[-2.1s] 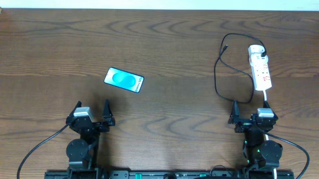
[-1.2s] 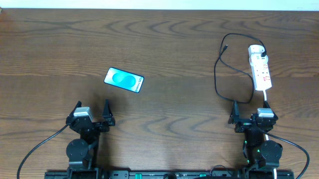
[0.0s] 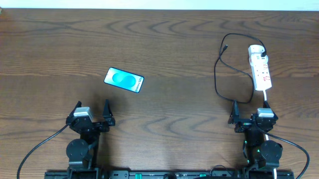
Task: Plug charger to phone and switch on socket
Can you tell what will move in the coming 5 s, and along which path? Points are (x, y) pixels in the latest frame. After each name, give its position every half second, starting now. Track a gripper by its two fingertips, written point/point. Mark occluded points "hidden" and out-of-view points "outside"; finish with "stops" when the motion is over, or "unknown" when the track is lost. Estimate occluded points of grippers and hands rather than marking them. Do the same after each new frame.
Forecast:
robot's left gripper: (81, 103)/(107, 101) (73, 97)/(100, 95) (57, 96)/(89, 94) (39, 96)/(77, 96) (38, 53)/(76, 51) (64, 30)/(97, 31) (70, 40)/(99, 36) (78, 42)/(105, 36) (93, 44)/(118, 40) (97, 41)/(120, 37) (101, 46)/(124, 42)

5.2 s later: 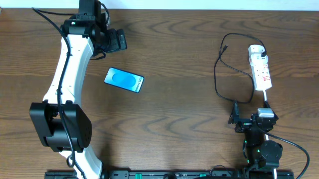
blue-screen smartphone: (124, 80) (124, 80) (124, 80) (124, 80) (124, 80) (126, 81) (131, 81) (142, 81) (151, 80) (159, 78) (168, 76)
robot's left gripper: (102, 49)/(124, 44) (104, 77)/(120, 61) (117, 87)/(131, 72) (119, 90)/(130, 73) (120, 88)/(130, 74) (121, 87)/(131, 75) (126, 87)/(137, 76) (137, 88)/(148, 76) (148, 86)/(158, 72) (156, 85)/(164, 70) (167, 84)/(173, 68)

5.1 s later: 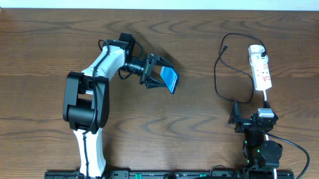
blue-screen smartphone: (169, 76) (170, 76) (170, 75) (170, 75) (170, 75) (170, 75) (170, 75) (170, 75) (170, 75) (170, 75) (181, 74)
robot's right gripper: (236, 101)/(263, 102) (235, 101)/(263, 102) (237, 98)/(248, 104) (234, 98)/(250, 103) (214, 69)/(235, 73) (171, 71)/(193, 71) (164, 76)/(187, 77) (162, 81)/(180, 83) (163, 79)/(174, 80) (167, 79)/(170, 80) (169, 80)/(169, 80)

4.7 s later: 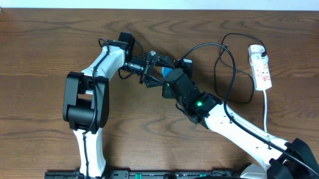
blue-screen smartphone: (170, 76) (186, 73) (195, 71) (189, 72) (180, 73) (178, 73) (175, 74) (160, 88) (161, 84) (160, 81) (158, 80)
robot's left gripper: (167, 83)/(173, 68) (160, 80)/(166, 61) (119, 67)/(130, 48) (48, 119)/(76, 99) (75, 116)/(83, 96) (133, 77)/(129, 59) (155, 89)/(153, 73) (159, 88)/(157, 71) (159, 82)/(156, 69) (157, 78)/(156, 72) (156, 76)/(156, 76)
robot's right gripper: (169, 80)/(169, 80) (172, 79)/(172, 79) (212, 78)/(212, 78) (191, 77)/(191, 77) (181, 78)/(181, 78) (181, 77)/(181, 77) (178, 78)/(178, 78) (160, 92)/(160, 92) (162, 89)/(162, 89) (161, 87)/(161, 87) (159, 87)/(159, 87)

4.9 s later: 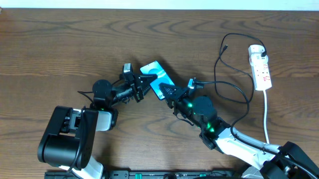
blue-screen smartphone: (158, 81) (158, 80) (153, 82) (150, 83) (150, 84) (151, 85) (153, 87) stops
black charger cable: (234, 68) (234, 68) (234, 68) (234, 68) (234, 68) (234, 68) (234, 68) (234, 68) (231, 69) (225, 72) (221, 73)
robot's left gripper: (156, 76)/(156, 75) (156, 75)/(156, 75) (154, 83)/(154, 82) (148, 80)/(147, 79) (147, 81)/(147, 80) (148, 82)/(148, 81) (150, 84)/(150, 84) stops
robot's right gripper: (160, 87)/(160, 87) (155, 90)/(157, 97) (163, 84)/(174, 93) (172, 85)/(189, 88) (181, 66)/(204, 72) (195, 60)/(216, 66) (194, 52)/(212, 57) (204, 65)/(218, 70) (200, 60)/(210, 63) (180, 89)/(188, 87) (172, 77)/(188, 74)

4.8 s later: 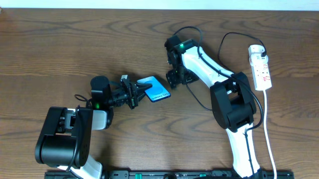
blue-screen smartphone: (154, 89) (154, 89) (154, 89) (154, 89) (154, 89) (154, 79) (154, 69) (152, 67) (150, 67) stops
black charger cable: (221, 74) (221, 73) (221, 73) (223, 73) (224, 74) (222, 82) (220, 89) (216, 92) (213, 93) stops
robot's left gripper: (151, 86)/(151, 85) (151, 86)/(151, 85) (151, 86)/(151, 85) (152, 86)/(151, 86) (152, 87)/(152, 86) (151, 85)/(151, 85) (151, 67)/(151, 67) (148, 63)/(148, 62) stops
robot's right gripper: (174, 87)/(190, 82) (174, 70)/(185, 69) (186, 70)/(190, 69) (188, 73)/(188, 73) (199, 58)/(199, 58) (222, 68)/(222, 68) (196, 96)/(196, 96) (175, 105)/(175, 105) (167, 100)/(167, 100) (164, 103)/(164, 103) (164, 103)/(164, 103)

